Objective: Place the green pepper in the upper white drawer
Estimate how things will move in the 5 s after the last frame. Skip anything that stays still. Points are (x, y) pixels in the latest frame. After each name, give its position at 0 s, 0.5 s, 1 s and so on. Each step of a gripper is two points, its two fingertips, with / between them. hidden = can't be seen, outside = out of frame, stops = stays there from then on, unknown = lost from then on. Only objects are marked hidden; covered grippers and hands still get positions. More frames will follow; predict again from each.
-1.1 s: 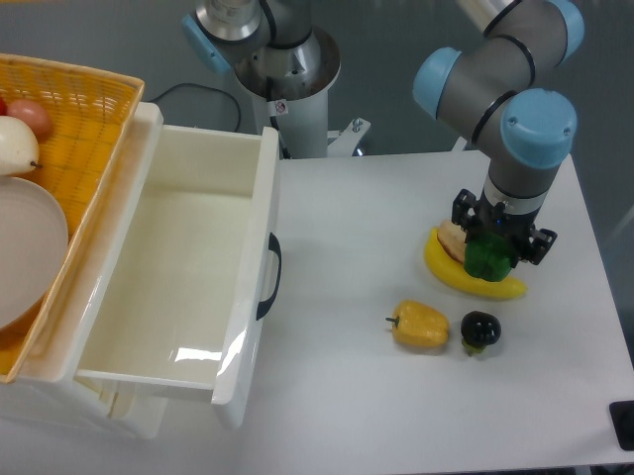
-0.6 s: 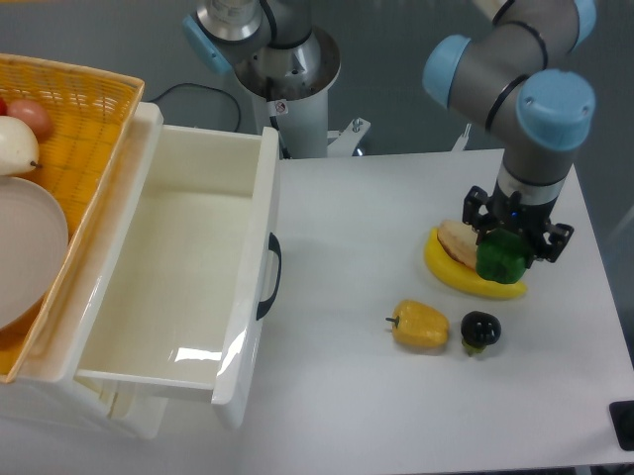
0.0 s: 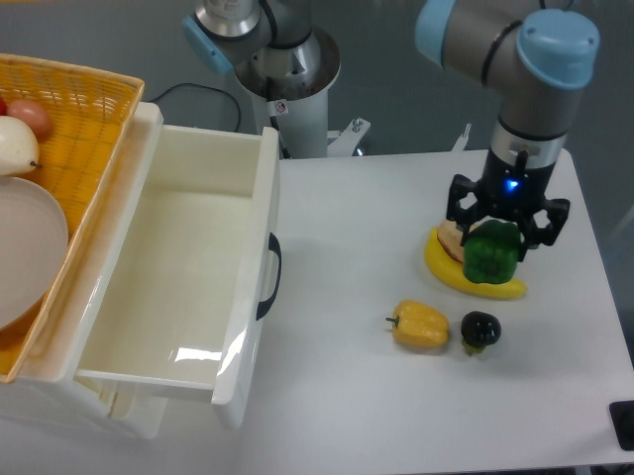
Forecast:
green bell pepper: (492, 251) (443, 259) (354, 233) (269, 209) (221, 227) (198, 244) (185, 264) (181, 271) (177, 271) (190, 294) (193, 283)
gripper: (507, 255)/(491, 250) (454, 263)/(438, 261) (362, 237)/(345, 234) (280, 211)/(262, 207) (231, 234)/(215, 229) (208, 252)/(192, 247) (198, 271)/(183, 266) (200, 278)/(178, 270) (202, 278)/(164, 263) (210, 279)/(156, 257) (214, 276)/(156, 253)

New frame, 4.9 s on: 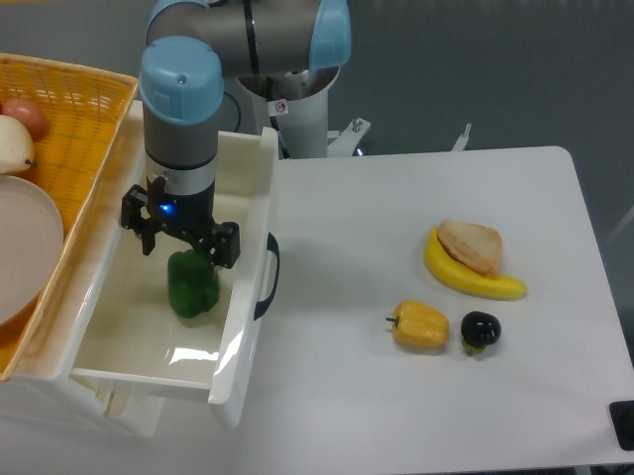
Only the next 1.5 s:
gripper: (212, 276)/(155, 253) (225, 268)/(164, 246) (296, 257)/(228, 240) (446, 255)/(378, 243)

